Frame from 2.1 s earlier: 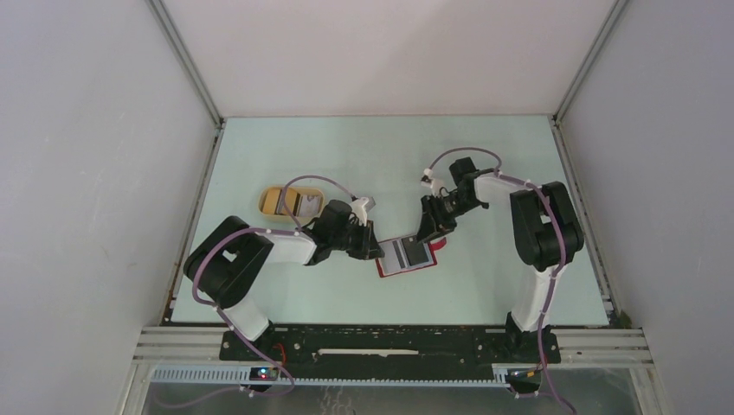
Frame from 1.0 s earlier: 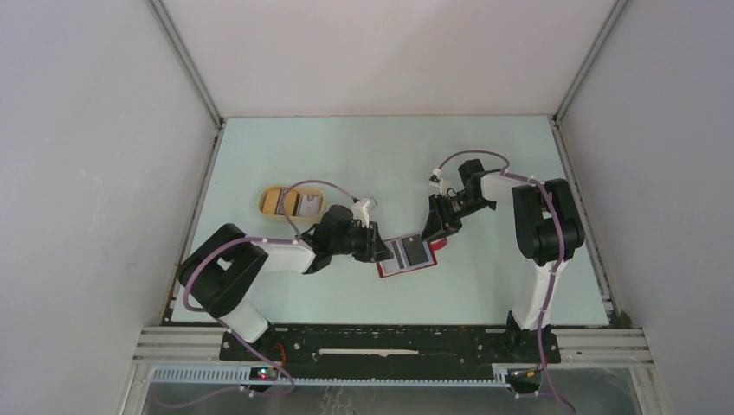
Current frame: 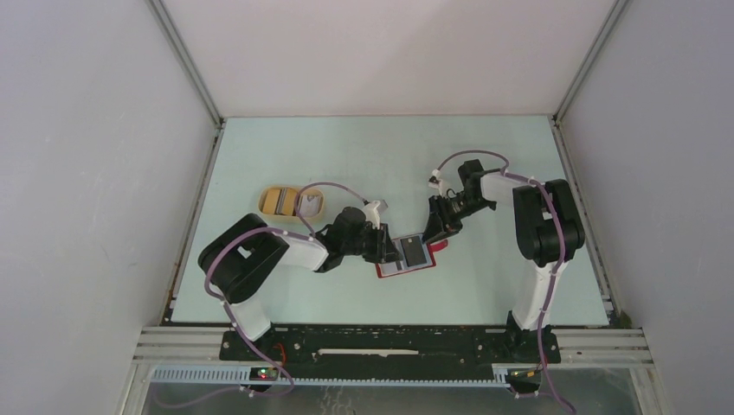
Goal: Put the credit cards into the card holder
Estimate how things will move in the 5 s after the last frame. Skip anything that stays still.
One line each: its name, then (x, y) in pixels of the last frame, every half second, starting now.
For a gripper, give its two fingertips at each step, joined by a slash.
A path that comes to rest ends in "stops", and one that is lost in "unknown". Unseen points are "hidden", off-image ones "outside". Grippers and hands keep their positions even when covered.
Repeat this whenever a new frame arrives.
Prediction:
robot's left gripper: (398, 256)/(402, 257) (400, 251)/(403, 252) (403, 252)/(406, 252) (404, 252)/(408, 252) (405, 252)/(408, 252) (405, 251)/(408, 252) (404, 250)/(411, 250) (400, 244)/(410, 241) stops
robot's right gripper: (422, 241)/(427, 241) (421, 244)/(425, 245) (421, 245)/(425, 246) (420, 249)/(423, 250) (418, 248)/(420, 249) (419, 246)/(422, 246) (415, 246)/(416, 247) (413, 247)/(414, 248) (408, 250)/(409, 251) stops

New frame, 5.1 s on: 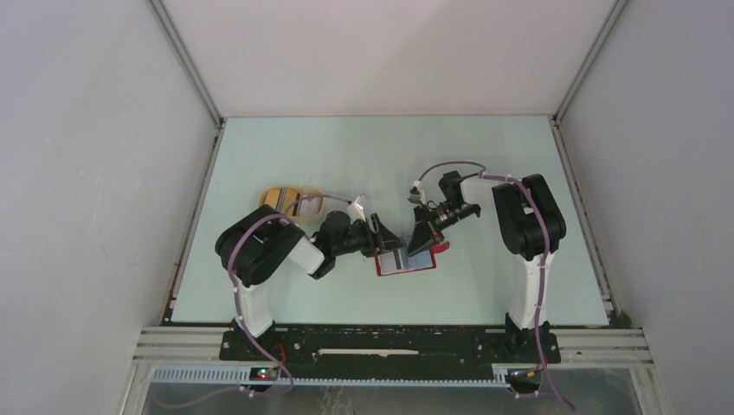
robot's left gripper: (397, 246)/(405, 243) (397, 245)/(404, 243) (399, 245)/(403, 243) (399, 245)/(402, 243) (399, 244)/(402, 243) (398, 243)/(402, 241) (393, 246)/(397, 245) stops
robot's right gripper: (407, 253)/(408, 254) (405, 255)/(406, 256) (406, 257)/(407, 257) (401, 255)/(401, 255) (400, 258)/(400, 258) (407, 256)/(407, 256) (408, 255)/(408, 255) (408, 255)/(408, 255) (398, 253)/(400, 253) (391, 262)/(392, 262) (400, 257)/(401, 257)

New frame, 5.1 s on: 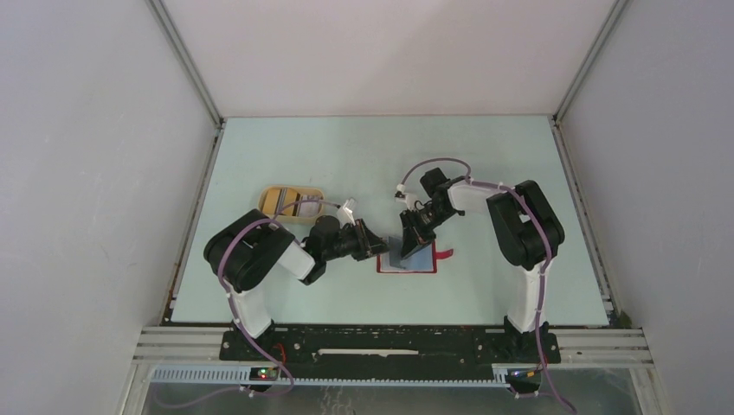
robot's left gripper: (391, 247)/(392, 247) (378, 241)/(382, 241) (399, 237)/(400, 237) (425, 243)/(426, 243) (362, 201)/(379, 206) (276, 197)/(305, 201) (273, 198)/(290, 201) stops
robot's right gripper: (402, 256)/(403, 256) (414, 249)/(415, 249) (422, 243)/(423, 243) (438, 218)/(440, 217) (433, 211)/(438, 202) (423, 217)/(427, 203) stops

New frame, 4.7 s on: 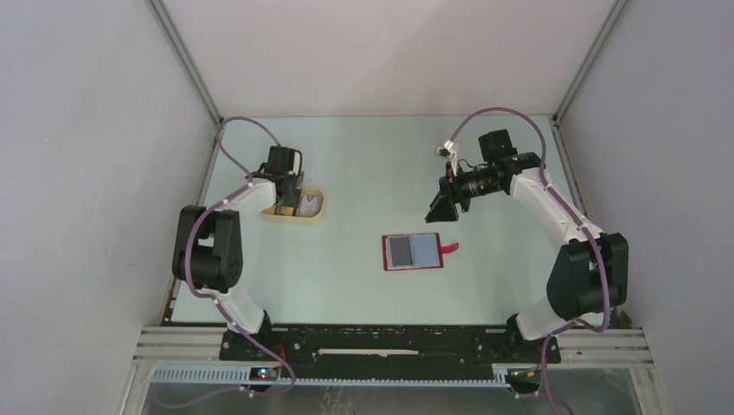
gold card with black stripe: (290, 203) (290, 203) (290, 203) (289, 203) (289, 203) (288, 201) (290, 195) (343, 202) (383, 204) (396, 209) (401, 216)
robot's left gripper: (272, 200)/(290, 203) (278, 202)/(289, 203) (275, 201)/(286, 202) (276, 199)/(282, 199) (281, 198)/(281, 198) (284, 194)/(284, 194) (287, 190)/(287, 190) (340, 199)/(340, 199) (376, 206)/(376, 206) (387, 207)/(387, 207) (383, 210)/(385, 210)
robot's right gripper: (426, 219)/(431, 207) (426, 219)/(431, 208) (426, 219)/(431, 208) (426, 219)/(431, 208) (427, 219)/(431, 208) (427, 219)/(431, 208) (427, 220)/(431, 209) (417, 221)/(420, 212) (409, 214)/(411, 211) (407, 201)/(409, 200) (408, 202)/(408, 202)

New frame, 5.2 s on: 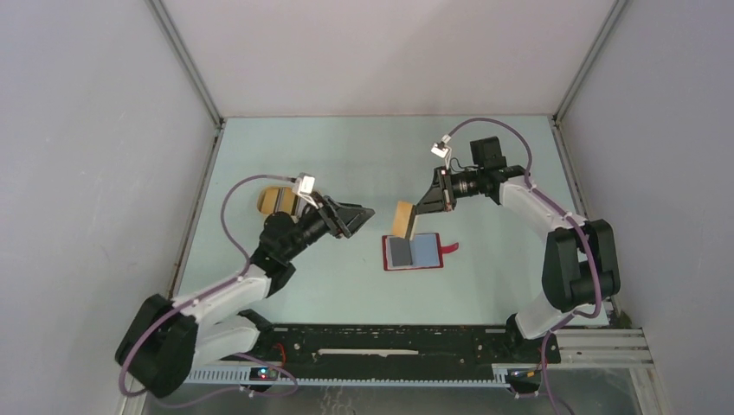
gold card with black stripe: (404, 220) (419, 238) (421, 242) (420, 243) (419, 246) (417, 249) (414, 251) (413, 252) (408, 252) stops
robot's left gripper: (363, 207)/(373, 210) (376, 236)/(385, 238) (394, 250)/(401, 251) (395, 250)/(399, 251) (395, 249)/(399, 250) (396, 249)/(399, 250) (396, 249)/(400, 249) (396, 249)/(399, 249) (396, 249)/(400, 249) (391, 249)/(398, 250) (386, 247)/(391, 248)
robot's right gripper: (414, 210)/(414, 210) (426, 229)/(426, 229) (428, 232)/(428, 232) (428, 235)/(428, 235) (428, 237)/(428, 237) (424, 240)/(424, 240) (422, 243)/(422, 243) (420, 243)/(420, 243) (414, 243)/(414, 243) (407, 242)/(412, 242) (411, 234)/(417, 231)

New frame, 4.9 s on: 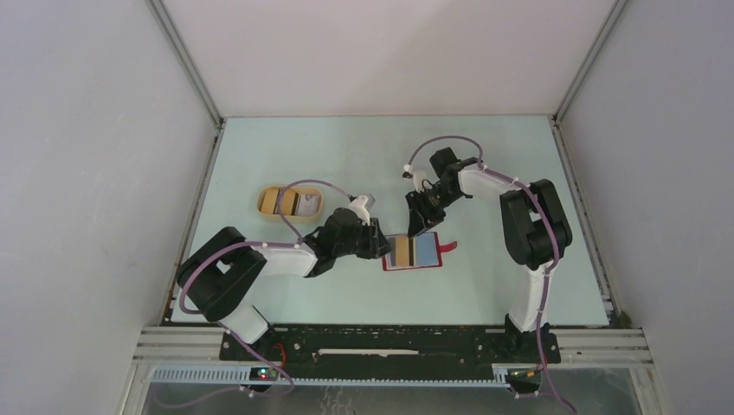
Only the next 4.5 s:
robot's left gripper: (387, 246)/(392, 247) (382, 250)/(385, 251) (384, 253)/(386, 253) (386, 253)/(389, 253) (382, 252)/(386, 252) (363, 233)/(368, 235) (313, 215)/(339, 220) (272, 213)/(303, 213) (263, 195)/(288, 195) (270, 197)/(287, 199)
robot's right gripper: (410, 236)/(416, 234) (417, 234)/(417, 234) (415, 243)/(415, 243) (409, 245)/(409, 245) (408, 243)/(408, 243) (412, 233)/(412, 232) (413, 232)/(413, 231) (418, 226)/(418, 225) (421, 221)/(421, 220) (421, 220)/(422, 219)

